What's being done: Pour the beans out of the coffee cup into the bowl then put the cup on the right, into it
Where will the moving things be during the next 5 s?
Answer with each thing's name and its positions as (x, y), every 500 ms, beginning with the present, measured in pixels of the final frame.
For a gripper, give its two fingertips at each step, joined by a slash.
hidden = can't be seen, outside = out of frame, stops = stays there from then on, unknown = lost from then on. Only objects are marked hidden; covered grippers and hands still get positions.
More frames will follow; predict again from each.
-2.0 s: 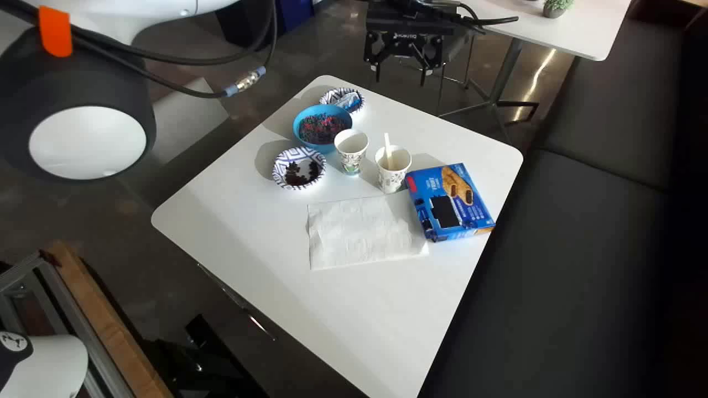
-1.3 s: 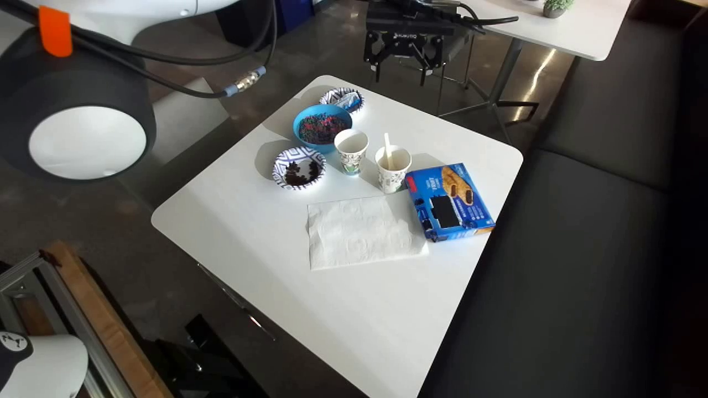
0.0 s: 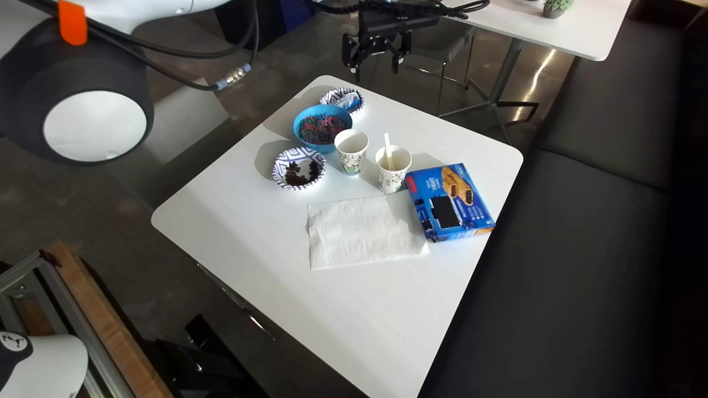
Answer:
gripper: (395, 74)/(360, 82) (377, 95)/(340, 92) (361, 96)/(325, 85) (355, 124)/(329, 106) (343, 135)/(319, 115) (346, 131)/(325, 110) (337, 133)/(328, 111) (346, 136)/(339, 117) (358, 139)/(352, 124) (355, 138)/(351, 129) (351, 141)/(351, 140)

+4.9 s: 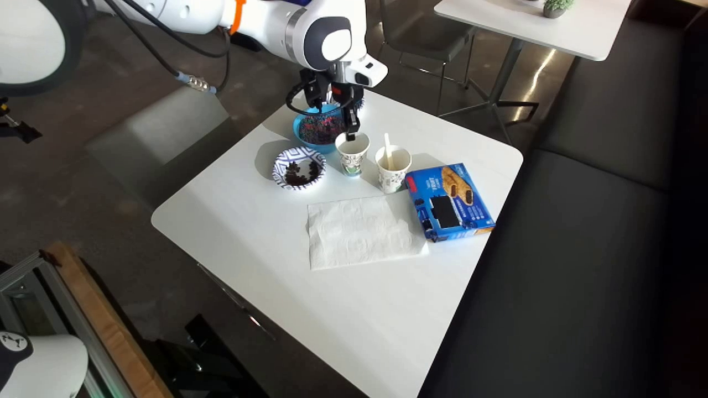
patterned paper cup: (352, 153) (343, 149) (327, 133) (315, 135) (303, 137) (286, 138) (271, 139) (268, 140) (272, 137) (276, 133) (278, 131)
gripper: (352, 140)/(352, 139) (344, 134)/(343, 133) (327, 118)/(327, 117) (315, 124)/(315, 123) (302, 125)/(301, 124) (283, 123)/(282, 122) (273, 128)/(272, 127) (273, 132)/(272, 131) (278, 131)/(278, 130) (283, 125)/(283, 123) (282, 122)/(282, 121)

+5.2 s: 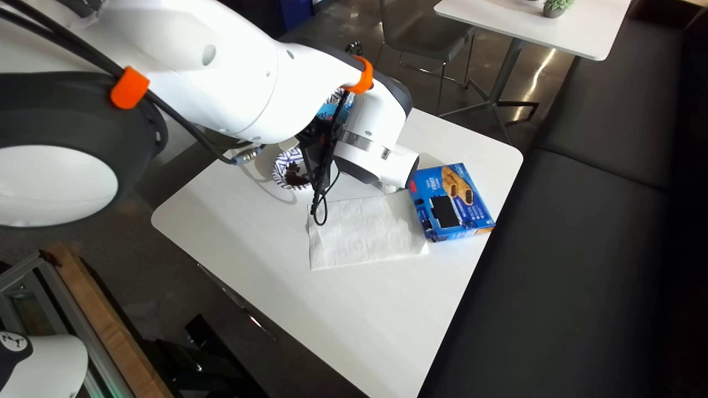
patterned paper cup: (279, 130) (280, 130) (282, 130) (279, 128) (275, 126) (276, 124) (285, 123) (294, 121) (305, 121) (322, 128) (341, 129)
gripper: (282, 122)/(282, 121) (275, 114)/(275, 113) (272, 112)/(272, 111) (265, 112)/(265, 111) (263, 108)/(263, 107) (261, 98)/(260, 96) (268, 90)/(267, 88) (287, 94)/(286, 92) (295, 104)/(294, 103) (310, 114)/(309, 113) (331, 118)/(330, 118)

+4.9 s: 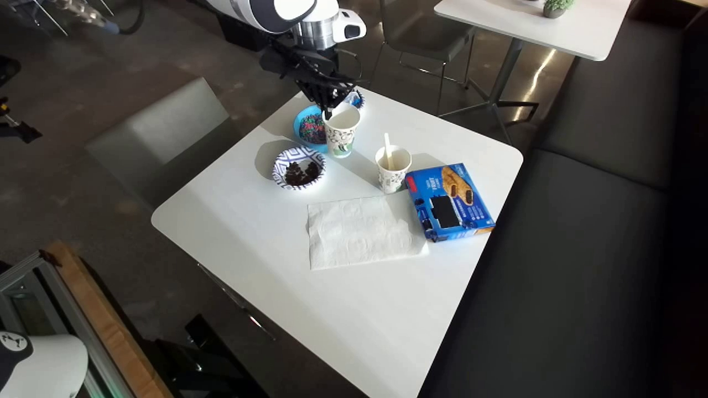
patterned paper cup: (340, 129) (353, 129) (371, 132) (372, 136) stops
patterned paper cup with spoon: (393, 169) (393, 169) (393, 169) (393, 169) (393, 169) (393, 169) (393, 169) (393, 169) (393, 169) (393, 166) (393, 148)
white plastic spoon: (389, 156) (389, 156) (389, 156) (389, 156) (389, 156) (389, 156) (389, 156) (389, 156) (386, 158) (386, 156) (387, 137)
gripper: (329, 118)/(328, 118) (341, 121)/(340, 121) (359, 124)/(358, 124) (366, 131)/(357, 130) (372, 117)/(342, 115) (380, 131)/(344, 131) (380, 129)/(344, 129) (390, 144)/(356, 141) (388, 156)/(360, 153) (380, 159)/(372, 158) (380, 142)/(379, 142)

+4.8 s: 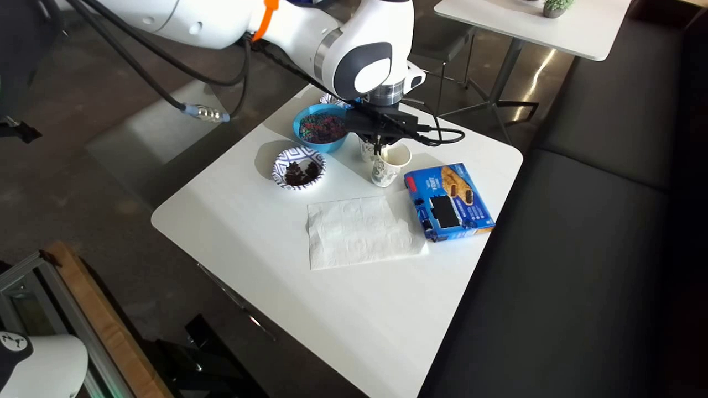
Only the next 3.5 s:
patterned paper cup with spoon: (391, 164) (397, 124) (386, 106) (373, 102) (368, 105) (368, 108) (370, 127) (371, 134)
white plastic spoon: (385, 153) (389, 114) (378, 95) (364, 91) (360, 95) (360, 99) (361, 118) (362, 125)
gripper: (379, 154)/(378, 154) (382, 115)/(381, 115) (373, 90)/(372, 90) (358, 93)/(357, 93) (354, 94)/(353, 94) (354, 101)/(352, 101) (362, 105)/(352, 107) (364, 100)/(333, 101)

